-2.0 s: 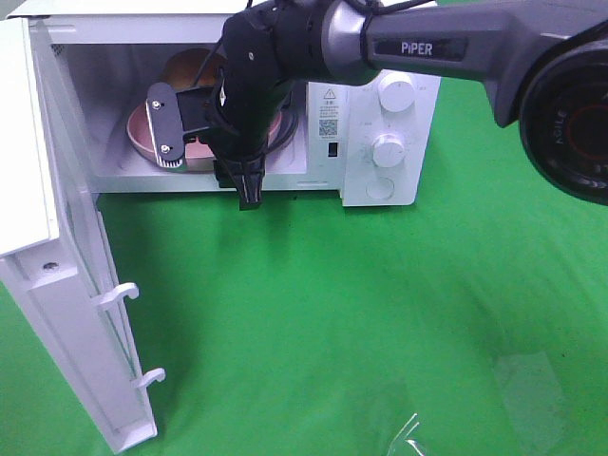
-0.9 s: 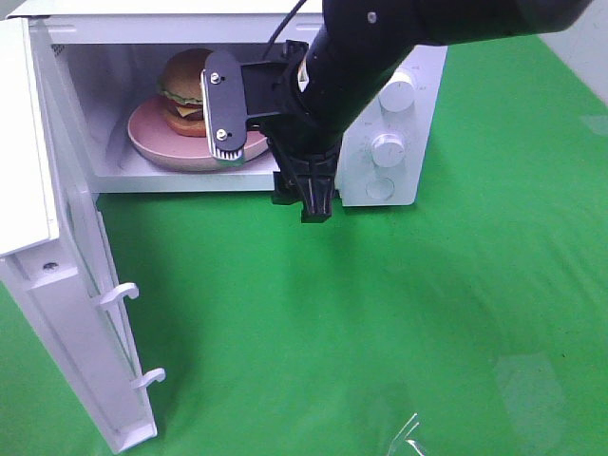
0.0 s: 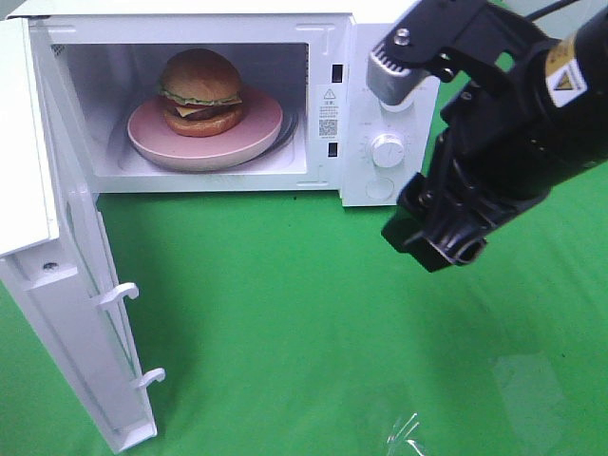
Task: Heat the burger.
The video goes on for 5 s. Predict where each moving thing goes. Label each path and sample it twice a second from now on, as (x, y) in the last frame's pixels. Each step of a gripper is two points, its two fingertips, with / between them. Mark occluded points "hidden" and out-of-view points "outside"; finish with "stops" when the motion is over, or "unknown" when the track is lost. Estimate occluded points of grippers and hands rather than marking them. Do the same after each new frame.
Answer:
right gripper: (385, 234)/(421, 194) (484, 276)/(523, 231) (589, 360)/(606, 313) outside outside outside outside outside outside outside outside

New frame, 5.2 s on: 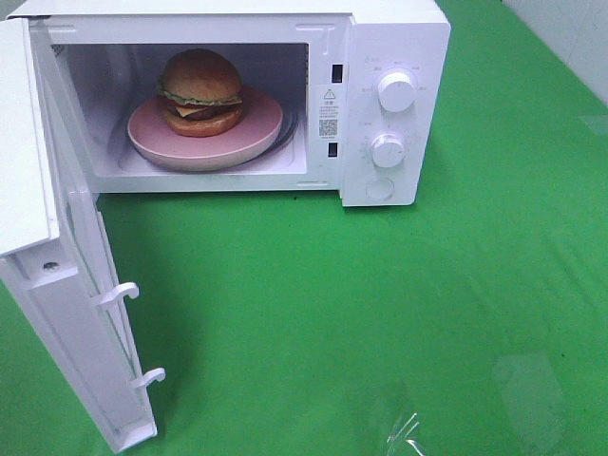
white microwave door: (63, 222) (63, 222) (63, 222) (63, 222) (63, 222) (63, 222) (104, 208) (156, 177) (182, 149) (190, 132) (193, 119)
left gripper: outside outside outside outside outside outside (74, 199)/(75, 247) (130, 177)/(137, 223) (201, 161)/(214, 203) (253, 134)/(272, 170) (297, 104)/(323, 132)

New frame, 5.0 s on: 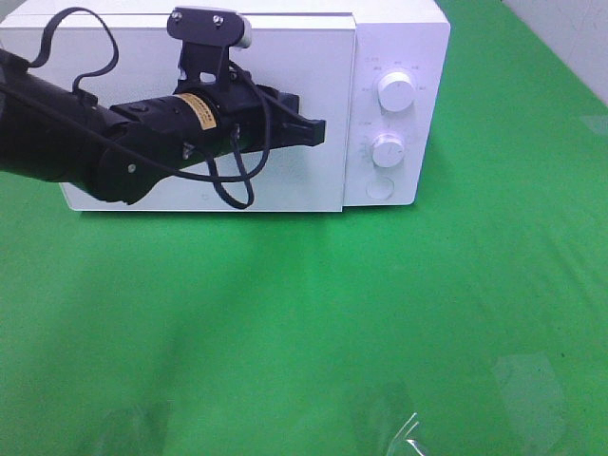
left gripper: (297, 104)/(323, 132) (305, 111)/(333, 139) (309, 171)/(345, 193) (203, 204)/(267, 221) (70, 231)/(165, 242) outside outside outside outside outside outside

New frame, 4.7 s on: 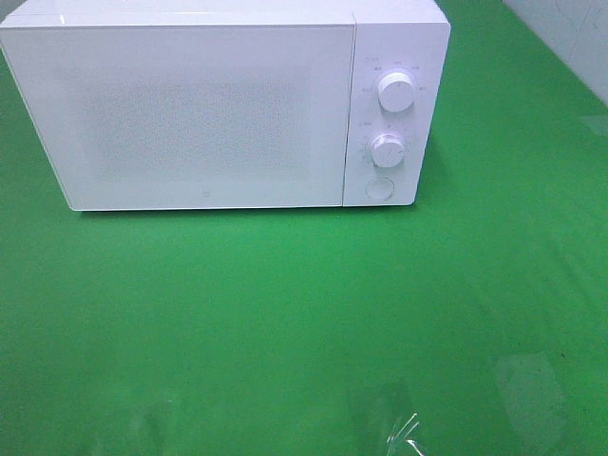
right gripper: outside outside outside outside outside outside outside outside outside (450, 198)/(539, 204) (393, 187)/(478, 191)

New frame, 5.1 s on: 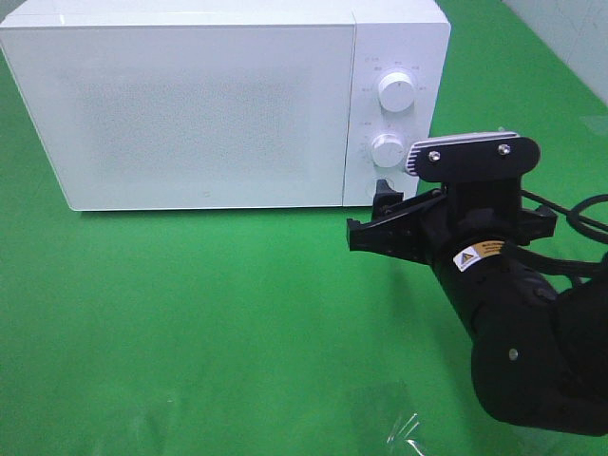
right gripper: (382, 184)/(465, 188) (368, 153)/(442, 158) (365, 143)/(432, 148) (364, 139)/(427, 143) (366, 141)/(419, 145) (368, 145)/(410, 149) (372, 142)/(406, 154) (381, 136)/(396, 165) (387, 134)/(388, 168) stops

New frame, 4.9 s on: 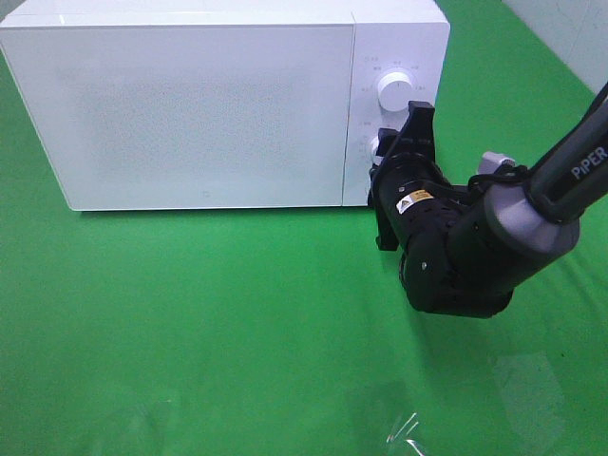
right gripper: (387, 134)/(388, 168) (384, 130)/(385, 173) (368, 152)/(376, 211) (383, 176)/(402, 197) (399, 199)/(427, 182) (459, 232)/(500, 207) outside outside outside outside outside

